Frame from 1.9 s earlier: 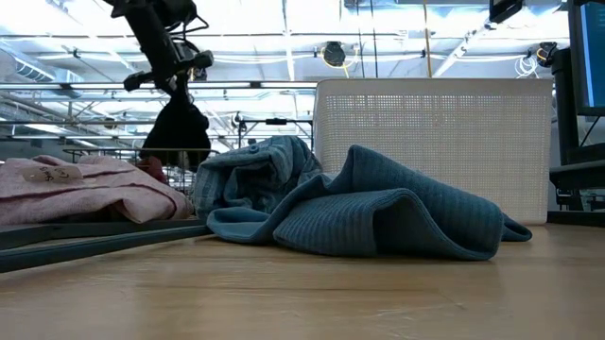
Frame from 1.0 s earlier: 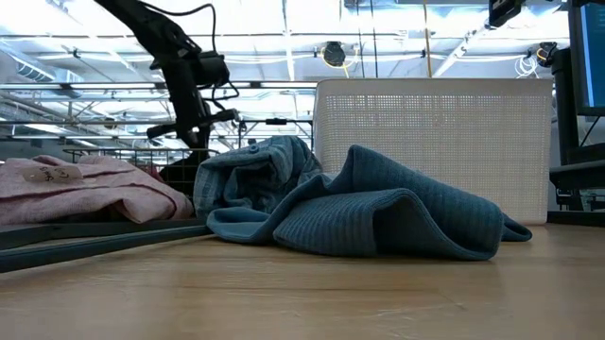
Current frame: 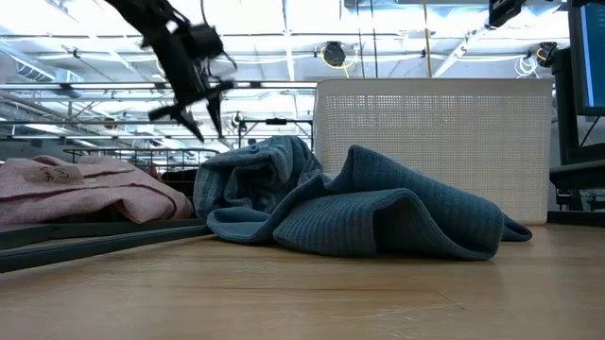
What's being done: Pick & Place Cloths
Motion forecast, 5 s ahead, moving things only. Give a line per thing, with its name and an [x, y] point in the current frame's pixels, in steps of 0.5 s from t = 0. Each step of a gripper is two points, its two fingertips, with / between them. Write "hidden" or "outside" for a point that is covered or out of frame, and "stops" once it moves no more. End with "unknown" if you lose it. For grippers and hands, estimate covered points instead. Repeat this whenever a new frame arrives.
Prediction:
robot's left gripper: [207, 140]/[223, 133] [212, 62]/[221, 52] [220, 27]/[224, 18] outside outside outside outside outside stops
robot's right gripper: outside outside outside outside outside outside outside [371, 13]/[371, 14] [396, 85]/[396, 86] [385, 79]/[398, 99] [376, 138]/[392, 155]

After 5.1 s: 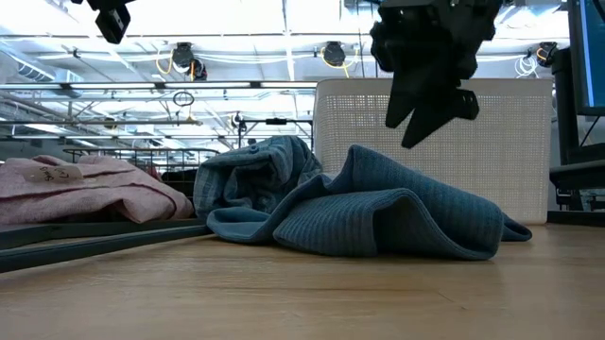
grey cloth with tag: hidden hidden hidden hidden hidden [372, 106] [348, 28] hidden hidden hidden hidden
robot's right gripper: [379, 148]/[396, 165] [375, 164]/[393, 182] [380, 186]/[398, 202] [392, 215]/[412, 227] [378, 204]/[380, 205] [362, 89]/[362, 89] outside outside outside outside outside

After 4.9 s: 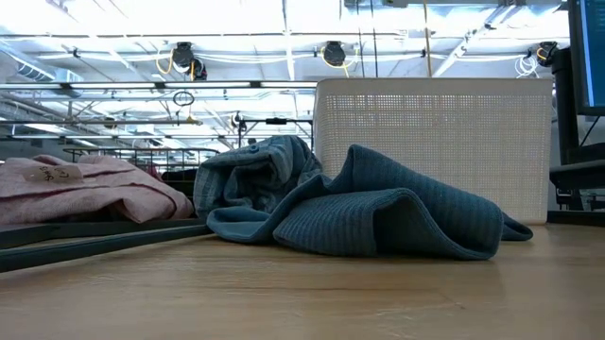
grey cloth with tag: hidden hidden hidden [321, 2] [325, 3] [326, 5] [337, 3] [331, 3] hidden hidden hidden

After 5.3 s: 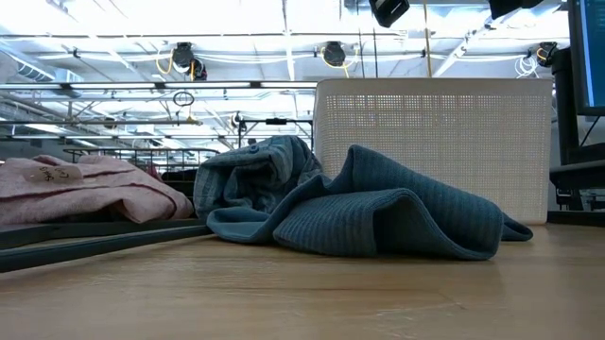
grey cloth with tag: hidden [212, 1] [185, 14] [175, 48] [171, 91] [167, 113] [164, 124] [163, 136] [167, 153] [171, 170] [173, 176]
robot's left gripper: outside outside outside [209, 27]/[209, 28] [202, 84]/[203, 84] [194, 132]/[194, 132] [213, 133]/[213, 133] [184, 144]/[184, 144] [180, 145]/[180, 146] [178, 144]/[180, 147] [174, 127]/[176, 135]

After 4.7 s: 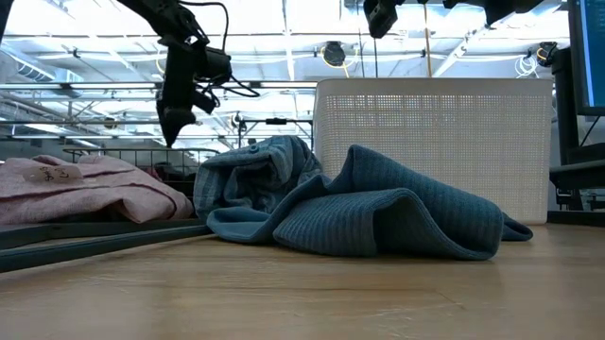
dark navy cloth: [446, 220] [446, 220] [446, 220] [446, 220] [446, 220] [446, 220] [446, 220] [446, 220] [446, 220] [446, 220] [441, 203]
robot's left gripper: [170, 137]/[173, 144] [184, 114]/[189, 118] [226, 39]/[236, 22] outside outside outside outside stops
robot's right gripper: outside outside outside outside outside [459, 14]/[459, 14] [456, 114]/[456, 114] [442, 119]/[440, 128] [451, 149]/[445, 165] [453, 192]/[449, 197] [459, 268]/[461, 259]

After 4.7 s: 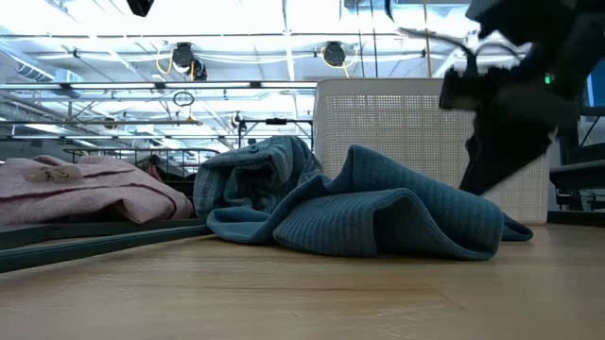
dark navy cloth: [446, 220] [437, 191] [428, 163] [424, 111] [427, 25] hidden hidden hidden hidden [319, 1] [305, 3]
robot's right gripper: [448, 220]/[448, 218] [465, 277]/[469, 270] [460, 234]/[461, 234] [394, 74]/[394, 76] outside outside outside outside outside outside outside

